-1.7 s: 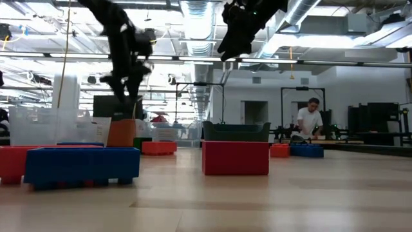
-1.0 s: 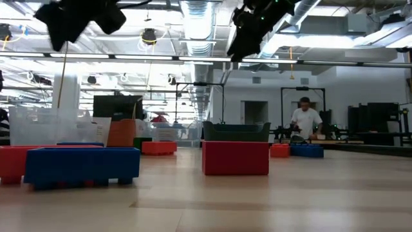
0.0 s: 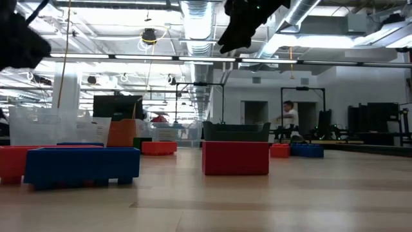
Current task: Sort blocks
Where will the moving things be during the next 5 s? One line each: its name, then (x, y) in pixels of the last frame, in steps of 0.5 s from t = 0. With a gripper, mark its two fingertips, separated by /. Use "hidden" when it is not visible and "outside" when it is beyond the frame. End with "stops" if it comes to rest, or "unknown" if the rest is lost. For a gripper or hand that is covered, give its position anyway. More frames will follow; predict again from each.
red block: hidden hidden hidden (8, 113) (47, 94) (93, 99) (138, 111) (156, 124) (154, 133) (153, 141) (153, 141)
robot's left gripper: outside outside outside outside (56, 91)/(68, 89) (112, 95)/(120, 91) (152, 104)/(158, 101) (155, 123)/(165, 121) (163, 104)/(173, 100) (167, 107)/(182, 106) (152, 130)/(172, 129)
robot's right gripper: (219, 44)/(221, 52) (217, 42)/(219, 50) (216, 41)/(218, 49) (216, 41)/(218, 49) (212, 36)/(214, 45) (211, 36)/(213, 45) (217, 41)/(220, 50) (218, 43)/(222, 52) (222, 48)/(226, 56) (231, 57)/(235, 63) (226, 50)/(227, 57)

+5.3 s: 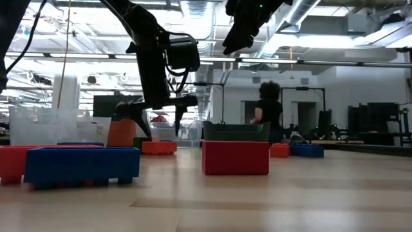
blue block: (165, 142) (165, 142) (162, 142) (161, 142) (164, 123) (119, 84) (74, 108) (62, 137) (61, 142) stops
robot's left gripper: (152, 137)/(176, 134) (150, 143)/(173, 140) (149, 145)/(167, 143) (154, 145)/(165, 144) (157, 120)/(168, 118) (119, 77)/(130, 73) (57, 85)/(74, 86) (130, 58)/(141, 36) (81, 117)/(78, 105) (89, 125)/(85, 124) (93, 139)/(89, 141)
robot's right gripper: (224, 47)/(225, 54) (223, 46)/(224, 53) (222, 45)/(223, 52) (222, 44)/(223, 52) (220, 43)/(221, 51) (219, 42)/(221, 50) (217, 40)/(218, 48) (217, 40)/(219, 48) (220, 43)/(221, 51) stops

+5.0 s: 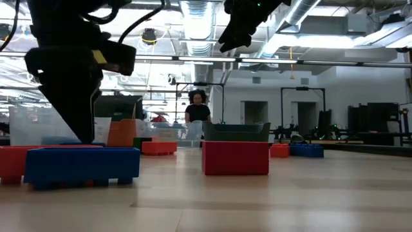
blue block: (82, 153) (81, 153) (81, 153) (86, 153) (87, 153) (84, 153) (84, 153) (81, 151) (79, 149) (95, 96) (63, 110)
robot's left gripper: (93, 139)/(89, 141) (91, 127)/(90, 127) (91, 124)/(94, 123) (77, 147)/(88, 145) (80, 146)/(87, 143) (93, 115)/(97, 104) (93, 134)/(93, 121) (87, 159)/(83, 155) (77, 149)/(76, 149) (94, 90)/(100, 90) (59, 109)/(67, 110)

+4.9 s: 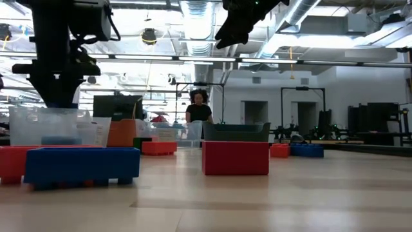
blue block: (62, 110) (64, 111) (67, 124) (70, 137) stops
robot's left gripper: (58, 108)/(67, 110) (59, 110)/(68, 111) (70, 101)/(84, 100) (138, 107)/(144, 101) (138, 135)/(147, 133) (140, 139)/(145, 138) (148, 120)/(148, 120) (141, 126)/(149, 122) (139, 137)/(148, 133) (140, 140)/(147, 138) (141, 142)/(145, 140)
robot's right gripper: (216, 40)/(218, 48) (216, 40)/(218, 48) (216, 40)/(218, 48) (219, 43)/(220, 50) (224, 48)/(226, 56) (223, 46)/(225, 54) (235, 42)/(236, 50) (235, 40)/(236, 48) (233, 39)/(234, 47) stops

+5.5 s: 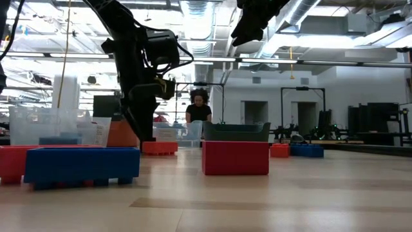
dark green block: (147, 145) (148, 144) (151, 138) (175, 110) (213, 67) (226, 51) (229, 49) (230, 48) (234, 98) (240, 122) (245, 131)
robot's left gripper: (145, 140)/(149, 140) (146, 140)/(148, 140) (147, 135)/(148, 135) (170, 108)/(172, 107) (210, 61)/(212, 59) (222, 46)/(224, 44) (225, 43)/(227, 41) (216, 48)/(222, 43) (177, 47)/(187, 39) (137, 57)/(144, 53) (58, 68)/(62, 54)
robot's right gripper: (231, 38)/(233, 45) (231, 38)/(233, 45) (231, 38)/(233, 45) (239, 47)/(238, 56) (238, 56)/(235, 67) (225, 48)/(224, 60) (224, 49)/(223, 56) (225, 54)/(225, 57) (229, 106)/(230, 107) (236, 127)/(240, 128) (234, 97)/(238, 100)

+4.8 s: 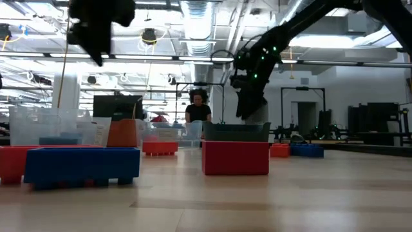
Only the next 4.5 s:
red block: hidden hidden hidden hidden hidden (53, 97) (104, 91) (106, 110) (107, 128) (110, 130)
robot's left gripper: (102, 65)/(108, 54) outside outside outside outside (85, 90)/(96, 84) (105, 94)/(114, 91) (107, 115)/(116, 113) (105, 126)/(113, 126) (106, 130)/(118, 130)
robot's right gripper: (237, 115)/(242, 117) (230, 60)/(233, 64) (230, 39)/(232, 44) (226, 32)/(228, 37) (227, 34)/(229, 39) (220, 39)/(222, 44) (206, 30)/(208, 37) (206, 30)/(208, 39) (209, 33)/(211, 42) (209, 34)/(211, 42)

